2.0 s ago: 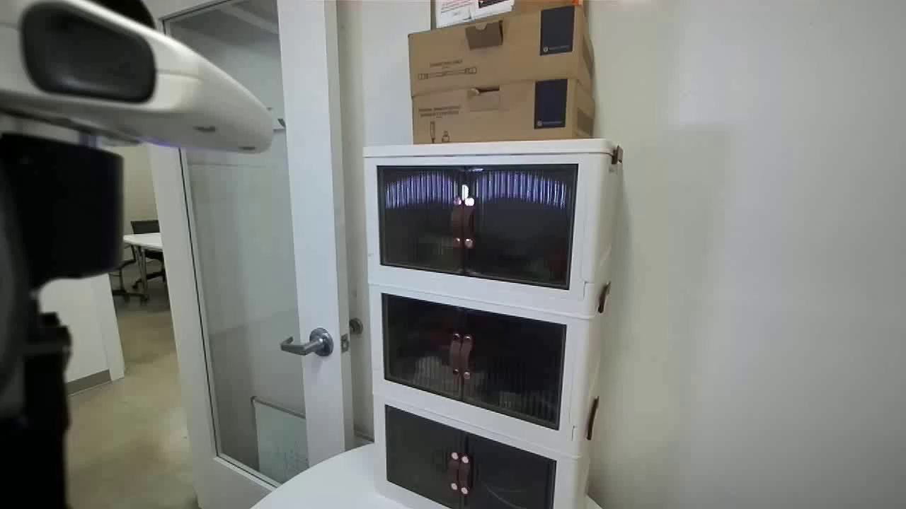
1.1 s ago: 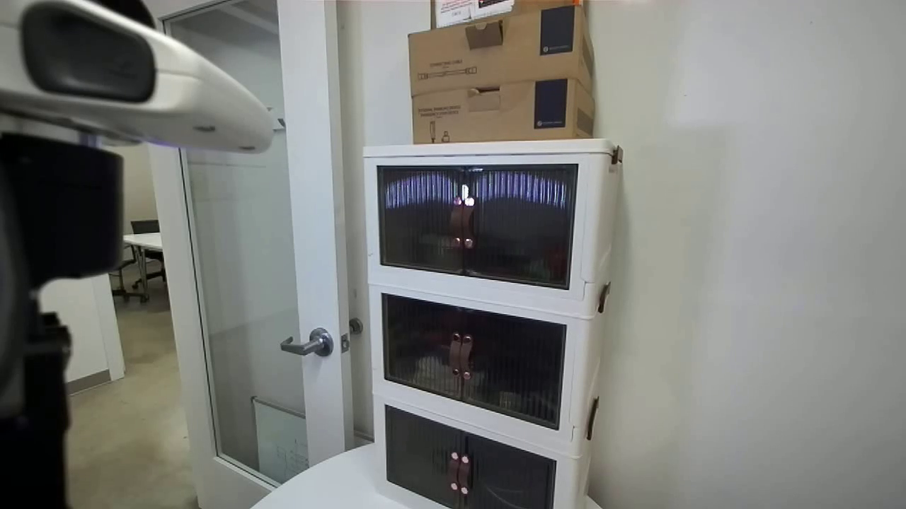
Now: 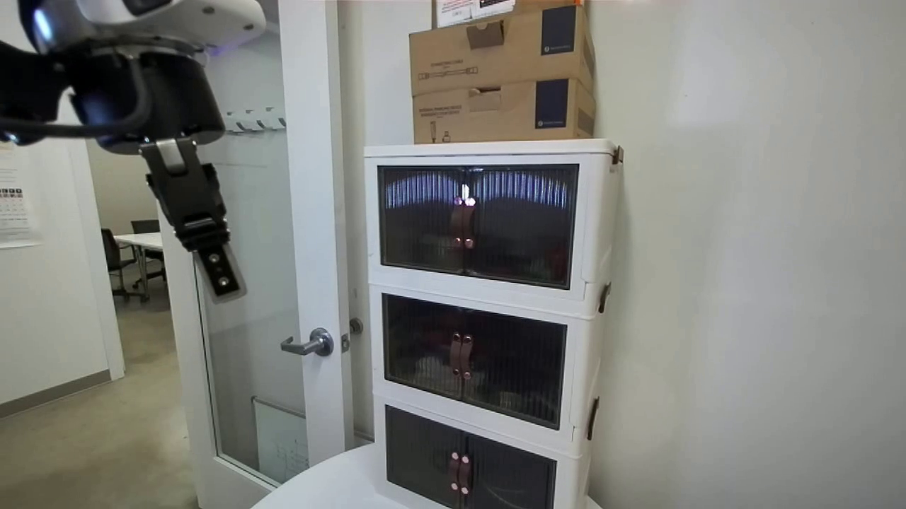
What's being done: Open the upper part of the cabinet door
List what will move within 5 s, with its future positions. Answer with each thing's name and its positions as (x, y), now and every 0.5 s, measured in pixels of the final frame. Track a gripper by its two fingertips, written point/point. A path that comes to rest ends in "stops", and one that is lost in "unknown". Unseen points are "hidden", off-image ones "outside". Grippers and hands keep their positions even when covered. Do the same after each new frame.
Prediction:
gripper: (236, 297)/(232, 283) (307, 258)/(291, 257) (354, 230)/(339, 237) (382, 207)/(365, 214) (416, 181)/(379, 187) (417, 189)/(367, 188) (431, 201)/(373, 191) (427, 217)/(366, 206) (423, 217)/(361, 208) (422, 216)/(364, 215) (478, 192)/(422, 194)

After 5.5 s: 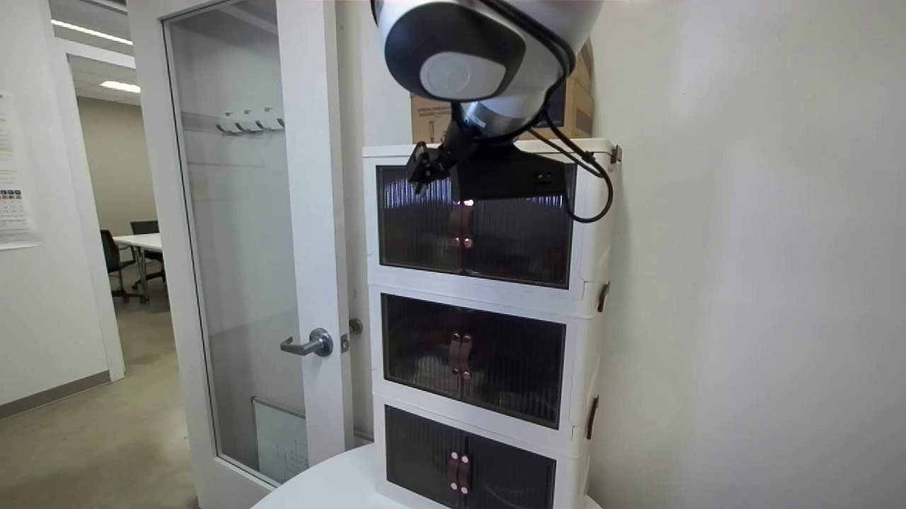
gripper: (473, 196)/(421, 199) (473, 209)/(422, 208) (474, 215)/(424, 213) (472, 235)/(425, 234) (483, 224)/(437, 225) (475, 223)/(430, 223) (468, 228)/(424, 226) (466, 230)/(422, 228) (455, 233)/(412, 231) (453, 235)/(410, 232) (446, 239)/(401, 235)

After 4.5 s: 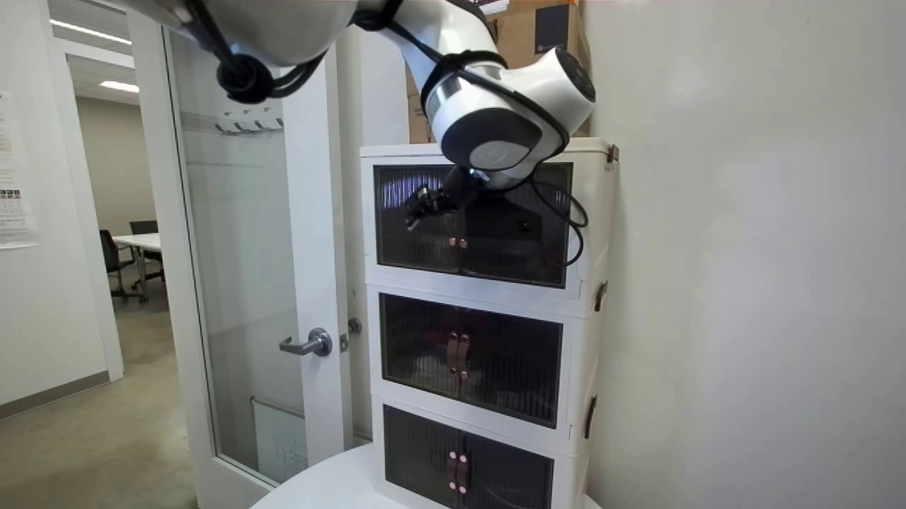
gripper: (453, 235)/(410, 232) (446, 239)/(401, 235) (447, 248)/(398, 242) (457, 248)/(402, 240) (475, 245)/(416, 233) (492, 237)/(438, 221) (488, 170)/(439, 171) (413, 117)/(366, 133) (407, 174)/(365, 191) (413, 191)/(382, 207) (444, 192)/(423, 213)

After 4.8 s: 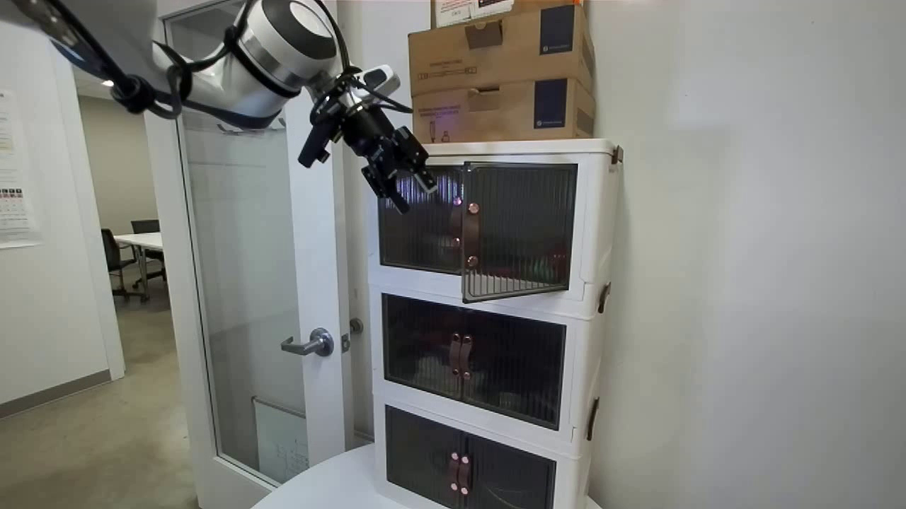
gripper: (433, 192)/(409, 212) (444, 190)/(423, 210) (444, 189)/(424, 210) (444, 189)/(424, 210) (453, 185)/(432, 207) (488, 175)/(463, 198) (471, 183)/(444, 210) (480, 192)/(459, 219) (475, 199)/(460, 226) (473, 196)/(459, 224) (468, 196)/(455, 226)

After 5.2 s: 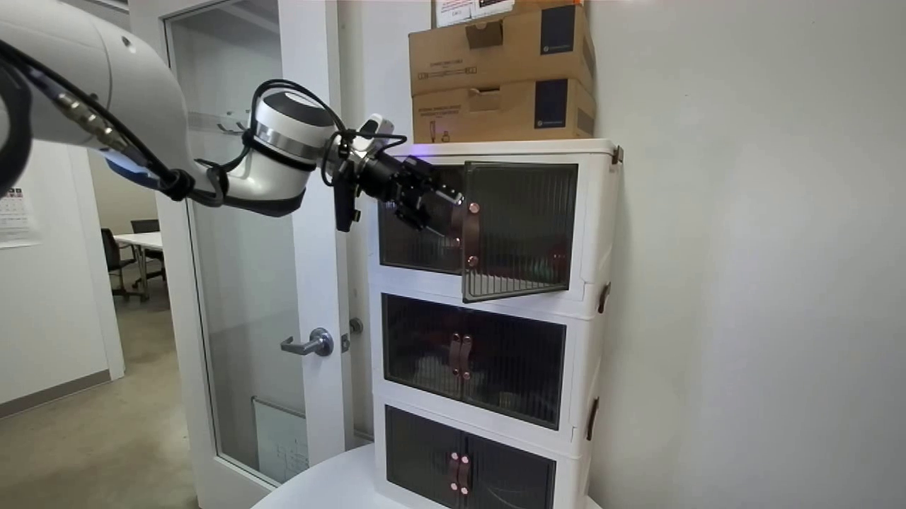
gripper: (459, 200)/(448, 230) (437, 209)/(429, 238) (467, 199)/(450, 226) (481, 196)/(461, 222) (485, 197)/(466, 222) (475, 203)/(463, 223) (462, 214)/(459, 238) (466, 209)/(456, 231) (473, 203)/(453, 225) (482, 211)/(460, 233) (473, 216)/(449, 238)

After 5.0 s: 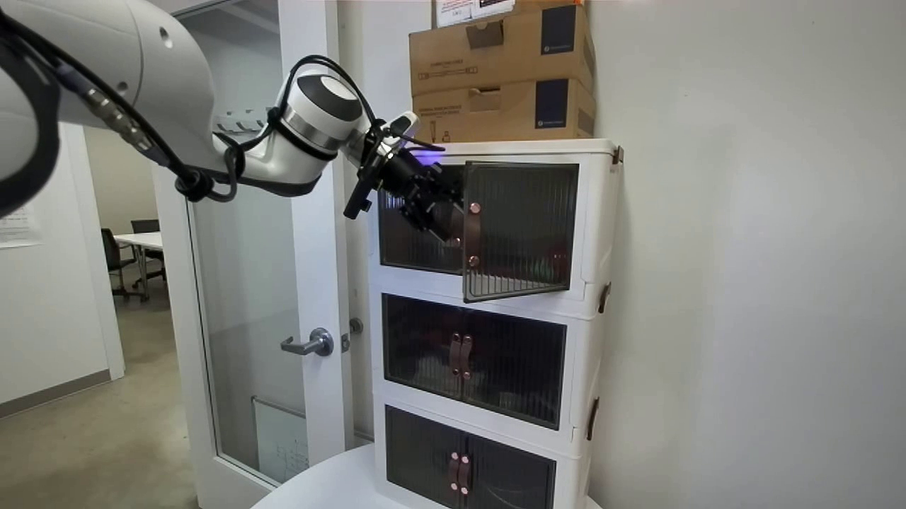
gripper: (473, 216)/(449, 238) (482, 199)/(459, 222) (485, 198)/(464, 221) (476, 199)/(464, 222) (453, 203)/(451, 225) (441, 214)/(437, 233) (408, 220)/(392, 233) (412, 203)/(391, 219) (436, 157)/(402, 180) (463, 133)/(419, 162) (521, 170)/(467, 194)

